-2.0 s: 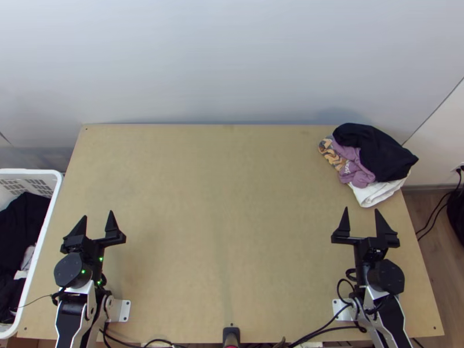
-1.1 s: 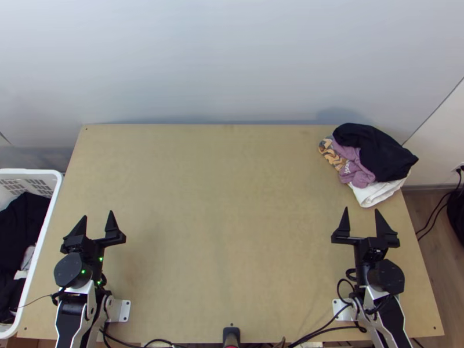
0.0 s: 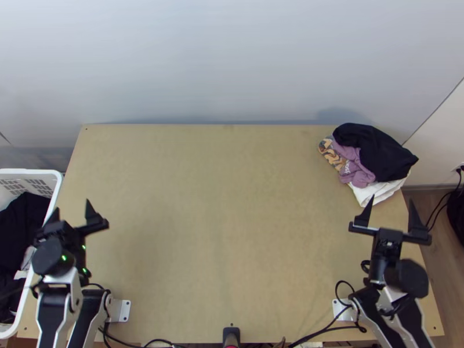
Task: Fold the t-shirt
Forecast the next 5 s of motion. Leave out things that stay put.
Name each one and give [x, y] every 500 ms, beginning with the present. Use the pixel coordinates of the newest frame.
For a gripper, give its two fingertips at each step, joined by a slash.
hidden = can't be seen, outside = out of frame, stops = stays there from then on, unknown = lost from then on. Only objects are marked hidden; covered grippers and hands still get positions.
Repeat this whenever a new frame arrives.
black printed t-shirt: [16, 229] [16, 229] [16, 229] [16, 229] [16, 229] [16, 229] [15, 228] [15, 224] [18, 208] [51, 201] [109, 199]
robot's left gripper: [60, 208]/[91, 200] [22, 193]/[49, 177] outside outside outside/[1, 249] [6, 269]/[11, 255] [6, 259]/[6, 259] outside outside [80, 148]/[80, 148] [177, 147]/[177, 147]
robot's right gripper: [373, 194]/[412, 199] [369, 178]/[409, 181] [364, 169]/[404, 171] [355, 170]/[392, 171] [350, 174]/[386, 173] [348, 174]/[383, 172] [347, 172]/[382, 170] [349, 168]/[385, 167] [357, 169]/[396, 168] [369, 177]/[409, 177] [373, 183]/[413, 185]

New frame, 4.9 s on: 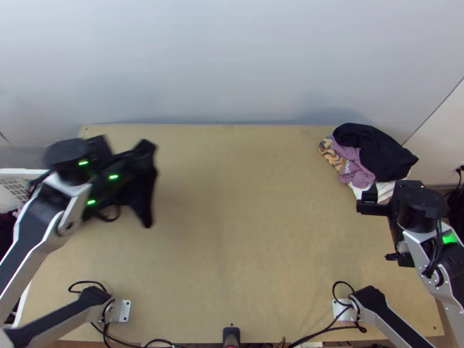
black printed t-shirt: [94, 197] [168, 205] [181, 211] [195, 218] [190, 219] stops
robot's left gripper: [155, 146]/[155, 146] [260, 179]/[260, 179] [280, 205]/[304, 217] [252, 189]/[280, 198] [208, 161]/[236, 165] [101, 146]/[126, 135] [51, 180]/[72, 161] [42, 205]/[62, 184] [44, 211]/[63, 191] [48, 214]/[67, 194] [54, 211]/[72, 191]
robot's right gripper: [373, 182]/[413, 184] [379, 186]/[418, 190] [384, 188]/[421, 195] [374, 179]/[411, 186] [343, 176]/[378, 176] [274, 169]/[306, 161] [201, 185]/[228, 170] [152, 214]/[175, 197] [128, 231]/[148, 212] [128, 227]/[135, 219] [130, 206]/[130, 206]

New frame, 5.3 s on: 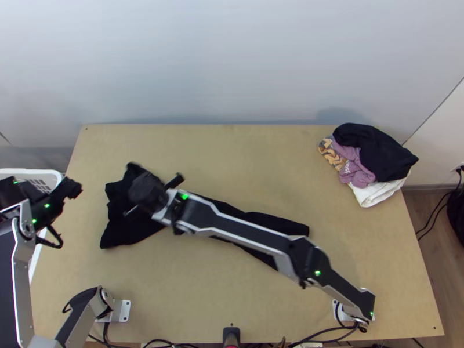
black printed t-shirt: [190, 217] [194, 210] [196, 208] [198, 207] [199, 205] [192, 190] [164, 145] [131, 103] [126, 109] [171, 162] [218, 206]
robot's left gripper: [64, 202]/[81, 183] [88, 190]/[107, 175] [102, 184]/[121, 172] [113, 182]/[129, 173] [126, 185]/[126, 185] [113, 164]/[113, 164] [64, 105]/[64, 105] outside outside [74, 133]/[74, 133] [182, 219]/[182, 219]
robot's right gripper: [143, 180]/[143, 180] [189, 149]/[189, 149] [213, 140]/[213, 140] [222, 137]/[222, 137] [226, 135]/[227, 135] [233, 125]/[233, 125] [249, 90]/[249, 90] [268, 23]/[268, 23] [280, 12]/[280, 12] [296, 79]/[296, 79] [342, 121]/[342, 121]

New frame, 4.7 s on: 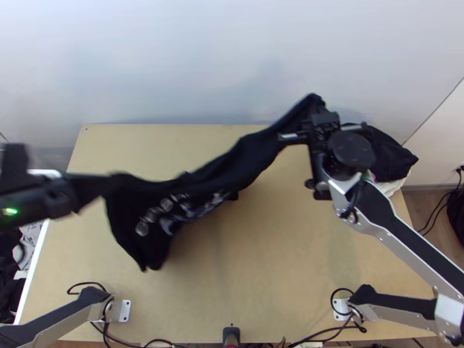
black printed t-shirt: [197, 189] [232, 217] [240, 225] [247, 233] [252, 238] [252, 238] [252, 238] [255, 242] stops
robot's left gripper: [122, 172]/[122, 172] [222, 246]/[222, 246] [291, 274]/[299, 284] [277, 200]/[305, 215] [211, 156]/[234, 157] [196, 162]/[217, 163] [198, 176]/[218, 179] [208, 206]/[228, 216] [216, 231]/[234, 247] [213, 199]/[233, 209] [216, 205]/[229, 210]
robot's right gripper: [314, 96]/[314, 96] [355, 140]/[355, 140] [379, 173]/[379, 173] [382, 176]/[383, 176] [380, 169]/[381, 169] [379, 167]/[380, 167] stops

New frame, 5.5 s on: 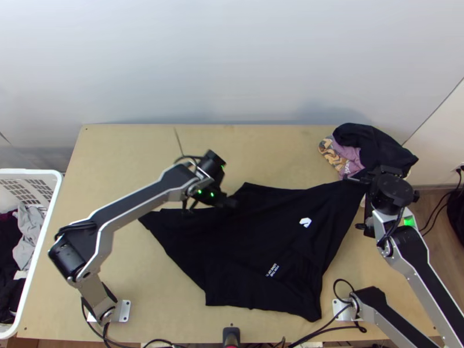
black printed t-shirt: [257, 243] [245, 190] [232, 136] [227, 153] [233, 195] [230, 219] [230, 223] [246, 236] [250, 240] stops
robot's left gripper: [223, 203]/[223, 203] [175, 133]/[175, 133] [77, 75]/[77, 75] [15, 83]/[15, 83] outside [72, 173]/[72, 173] [120, 157]/[120, 157] [182, 222]/[182, 222] [216, 251]/[223, 257] [204, 214]/[226, 226] [172, 229]/[195, 238]
robot's right gripper: [381, 163]/[381, 163] [381, 143]/[382, 143] [396, 98]/[397, 98] outside outside [419, 134]/[420, 134] [345, 156]/[345, 155] [339, 146]/[339, 146] [336, 154]/[337, 154] stops

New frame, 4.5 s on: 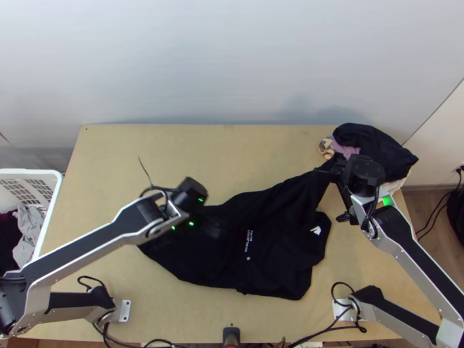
black printed t-shirt: [250, 240] [250, 240] [250, 240] [250, 239] [250, 216] [243, 178] [230, 157] [215, 180] [215, 188] stops
robot's left gripper: [204, 214]/[226, 226] [172, 229]/[195, 238] [181, 236]/[198, 241] [192, 236]/[192, 236] [164, 168]/[164, 168] [90, 90]/[90, 90] outside outside [38, 113]/[38, 113] [92, 108]/[92, 108] [117, 104]/[117, 104]
robot's right gripper: [338, 156]/[338, 156] [339, 155]/[339, 155] [340, 158]/[340, 158] [343, 155]/[343, 155] [357, 127]/[357, 127] [395, 83]/[395, 83] [456, 47]/[457, 47] outside [399, 99]/[399, 99] [342, 104]/[343, 104] [312, 110]/[312, 110]

